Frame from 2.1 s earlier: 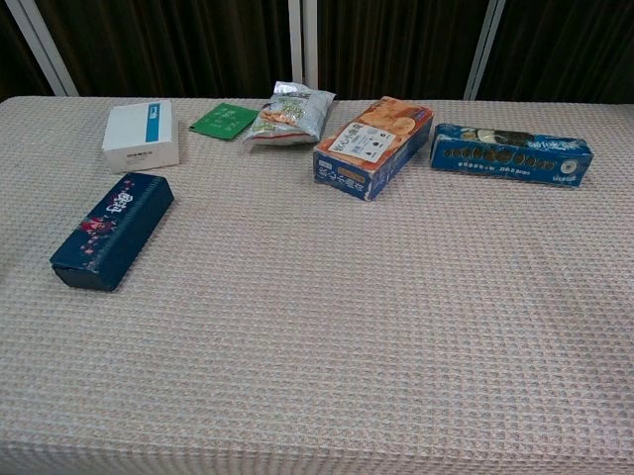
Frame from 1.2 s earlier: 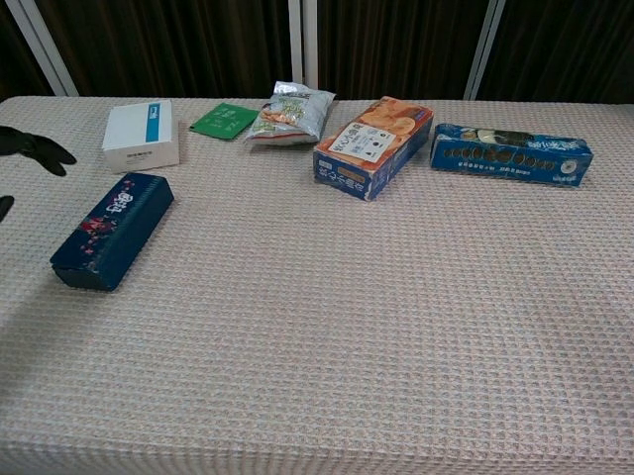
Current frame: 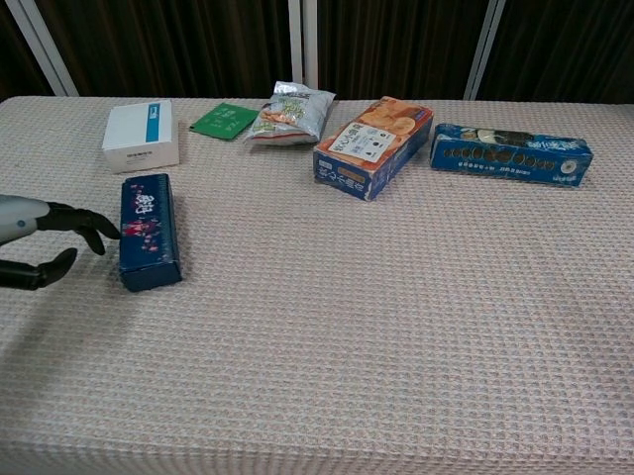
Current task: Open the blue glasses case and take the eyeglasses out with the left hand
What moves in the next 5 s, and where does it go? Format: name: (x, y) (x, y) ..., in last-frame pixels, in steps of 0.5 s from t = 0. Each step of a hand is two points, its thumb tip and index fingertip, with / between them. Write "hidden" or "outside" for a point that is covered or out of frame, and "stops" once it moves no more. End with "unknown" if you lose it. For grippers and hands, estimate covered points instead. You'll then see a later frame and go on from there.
blue glasses case: (150, 232) (174, 225) (170, 216) (170, 217) (169, 221) (169, 226) (166, 219) (168, 216) (169, 218) (175, 225) (174, 243)
left robot hand: (74, 249)/(102, 252) (186, 229)/(198, 241) (162, 201)/(187, 178) (162, 229)/(184, 186) (163, 227)/(177, 198) (167, 222)/(168, 201) (146, 186)/(147, 180) (142, 165)/(147, 156) (201, 180)/(200, 199) (211, 207)/(204, 227) (151, 230)/(148, 258)

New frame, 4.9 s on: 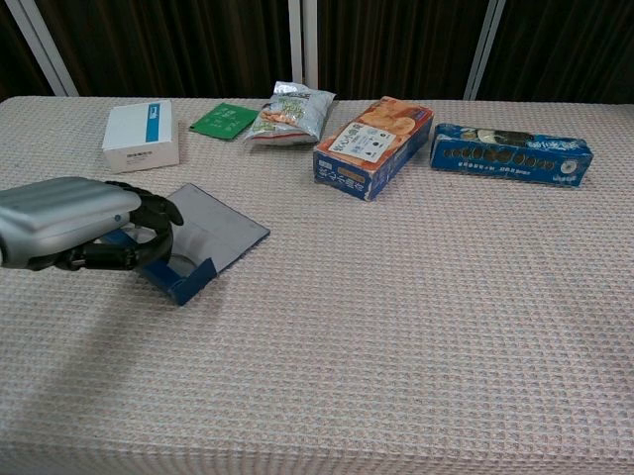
blue glasses case: (183, 240) (137, 253) (145, 258) (166, 271) (166, 271) (166, 271) (146, 263) (136, 252) (135, 252) (135, 251) (135, 235)
thin-framed eyeglasses: (161, 253) (108, 251) (119, 251) (148, 248) (150, 247) (150, 247) (139, 236) (140, 224) (139, 223) (139, 222) (146, 205)
left robot hand: (168, 237)/(163, 263) (83, 205)/(84, 236) (81, 178)/(84, 207) (163, 171)/(164, 205) (178, 156)/(184, 173) (132, 250)/(147, 211) (113, 229)/(128, 192) (132, 208)/(148, 175) (135, 209)/(149, 194) (133, 205)/(146, 196) (142, 185)/(155, 179)

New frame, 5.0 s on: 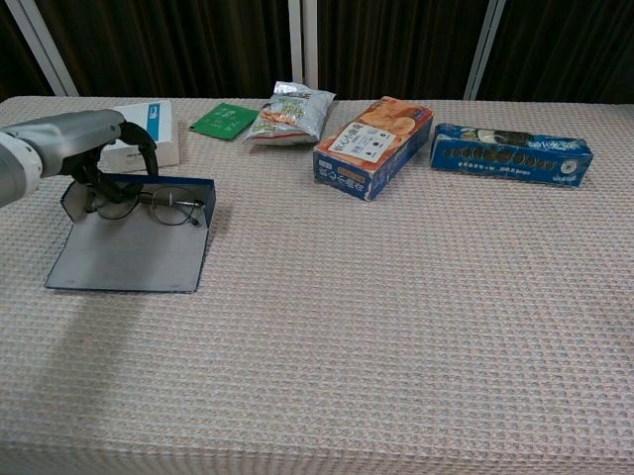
blue glasses case: (135, 235) (162, 208) (167, 217) stops
thin-framed eyeglasses: (146, 205) (172, 199) (173, 244) (173, 243) (173, 243) (173, 244) (171, 245) (145, 246) (124, 273) (157, 326) (178, 330)
left robot hand: (142, 185)/(155, 179) (163, 162)/(177, 152) (165, 173)/(181, 161) (159, 193)/(180, 166) (171, 250)/(184, 228) (172, 240)/(182, 229) (174, 238)/(176, 233) (142, 239)/(143, 236) (115, 268)/(117, 263) (142, 312)/(152, 284) (127, 289)/(163, 171)

